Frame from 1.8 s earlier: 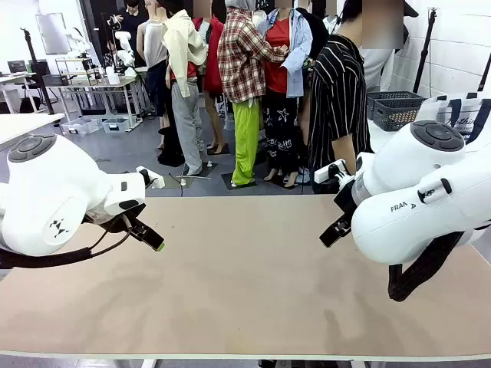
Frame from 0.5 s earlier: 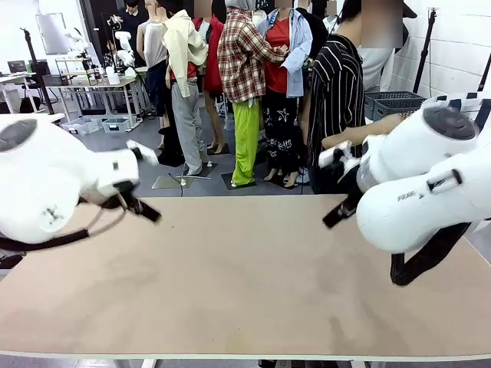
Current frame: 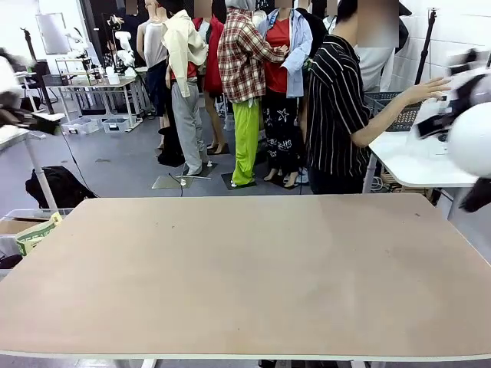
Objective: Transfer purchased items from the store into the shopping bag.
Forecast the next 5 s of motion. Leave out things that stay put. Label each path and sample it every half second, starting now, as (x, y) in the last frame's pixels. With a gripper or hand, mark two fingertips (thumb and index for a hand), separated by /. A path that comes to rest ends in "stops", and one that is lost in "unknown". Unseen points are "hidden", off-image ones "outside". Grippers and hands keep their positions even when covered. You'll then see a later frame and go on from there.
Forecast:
translucent white shopping bag with navy handles: (453, 125) (453, 125) (442, 105) (420, 88) (381, 90) (324, 102) (279, 113) (250, 137) (225, 175) (245, 228) (245, 226)
hand on the left: (441, 79)/(451, 81) (437, 98)/(445, 97) (421, 92)/(426, 89) (387, 85)/(393, 81) (338, 89)/(344, 86) (282, 97)/(288, 93) (248, 104)/(251, 99) outside outside (254, 159)/(250, 163) (236, 158)/(231, 164)
hand on the right: outside outside outside (348, 170)/(349, 176) (342, 178)/(345, 184) (333, 188)/(338, 193) outside outside outside outside outside
robot's left gripper: (52, 132)/(12, 120) outside stops
robot's right gripper: (467, 128)/(425, 135) outside outside stops

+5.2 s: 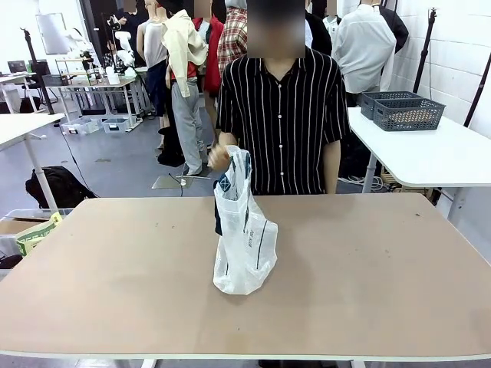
hand on the left: (229, 157)/(224, 164) outside outside outside outside outside outside (338, 159)/(340, 166) (376, 123)/(379, 129) (403, 113)/(409, 117) (412, 107)/(423, 113)
robot's left gripper: outside outside (53, 127)/(14, 117) (136, 122)/(106, 115) (129, 117)/(99, 109) (197, 129)/(171, 121) (221, 130)/(198, 122) (231, 137)/(207, 131) (235, 153)/(209, 147) (236, 162)/(211, 156) (238, 167)/(212, 160)
robot's right gripper: outside outside outside/(487, 135) (410, 136)/(371, 134) (412, 137)/(373, 134) (334, 134)/(298, 125) (292, 146)/(255, 136) (283, 152)/(245, 144) (282, 177)/(244, 172) (273, 182)/(236, 174) (272, 187)/(236, 180)

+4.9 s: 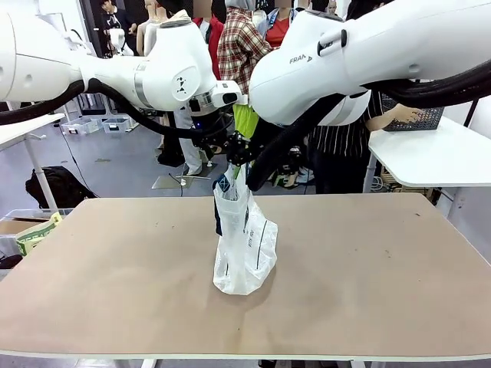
translucent white shopping bag with navy handles: (245, 225) (243, 225) (241, 225) (234, 214) (228, 201) (227, 202) (229, 221) stops
dark gray plastic basket: (409, 114) (407, 117) (405, 119) (403, 118) (399, 108) (392, 108) (381, 117) (365, 133) (349, 150) (339, 166) (335, 188)
brown spiral notebook: hidden hidden hidden hidden hidden hidden hidden hidden (340, 160) (336, 169) (330, 193)
yellow tape measure: hidden hidden hidden hidden hidden hidden hidden hidden (339, 150) (342, 158) (337, 178)
hand on the left: (412, 107)/(423, 112) (411, 110)/(423, 116) (410, 114)/(422, 120) (412, 111)/(424, 118) (406, 99)/(419, 102) (395, 97)/(409, 100) (378, 108)/(393, 111) outside outside outside (294, 182)/(291, 195)
hand on the right: outside outside outside outside outside outside outside outside (359, 121)/(369, 134) (362, 129)/(372, 144) (354, 149)/(368, 164)
robot's left gripper: (238, 166)/(213, 160) (234, 169)/(216, 164) (228, 170)/(221, 168) (219, 164)/(218, 164) (182, 149)/(181, 149) (180, 161)/(179, 161) (184, 181)/(183, 181) stops
robot's right gripper: (272, 185)/(235, 178) (269, 188)/(240, 183) (262, 188)/(252, 186) (266, 188)/(265, 188) (286, 187)/(285, 187) (279, 183)/(278, 183) (270, 191)/(269, 191) stops

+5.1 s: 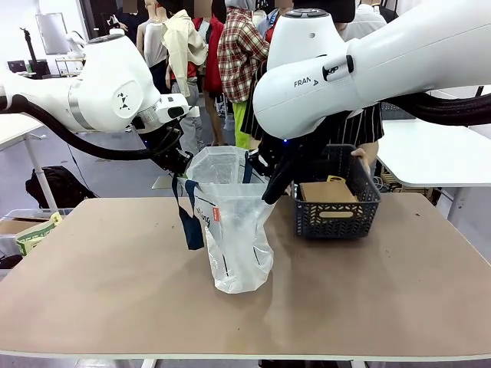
dark gray plastic basket: (334, 192) (343, 222) stops
brown spiral notebook: (329, 199) (338, 228) (338, 228) (338, 228) (338, 228) (338, 228) (342, 227) (346, 224) (344, 166) (269, 96) (232, 112)
yellow tape measure: (336, 182) (344, 212) (344, 212) (344, 212) (344, 212) (344, 212) hidden hidden (345, 211) stops
hand on the left: (294, 182)/(291, 195) (299, 188)/(296, 210) (298, 188)/(295, 211) (298, 188)/(295, 212) (298, 188)/(295, 212) (328, 187)/(317, 205) (336, 194)/(323, 210) (339, 204)/(325, 219) (333, 172)/(321, 177) (262, 107)/(256, 92) (230, 117)/(224, 122)
hand on the right: (351, 153)/(367, 169) (363, 185)/(378, 197) stops

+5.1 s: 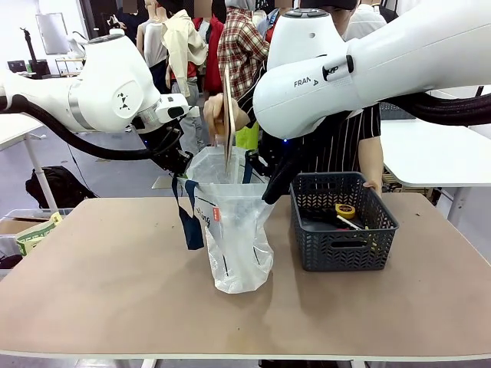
yellow utility knife: (354, 226) (354, 226) (354, 226) (354, 226) (351, 223) (339, 204) (279, 154) (230, 180) (224, 222) hidden hidden
black and silver stapler: (319, 215) (319, 215) (319, 215) (319, 215) (329, 207) (339, 199) hidden (236, 145) (234, 179) hidden hidden
hand on the left: (226, 123)/(220, 133) outside outside (330, 220)/(338, 226) (332, 211)/(339, 216) (335, 202)/(341, 205) outside (239, 146)/(230, 155) (256, 182)/(245, 192) (308, 199)/(297, 209) (342, 207)/(332, 217)

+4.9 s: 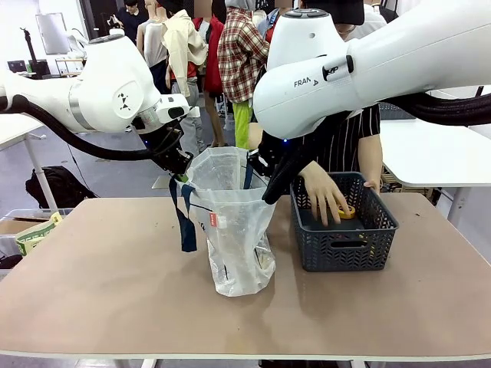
hand on the left: (349, 212)/(338, 223) (316, 185)/(307, 193) (282, 158)/(275, 163) (255, 137)/(248, 140) (251, 142)/(235, 147) (269, 148)/(257, 153) (319, 200)/(312, 207) (325, 222)/(323, 228) (339, 231)/(348, 236) (332, 201)/(337, 208) (326, 150)/(319, 156)

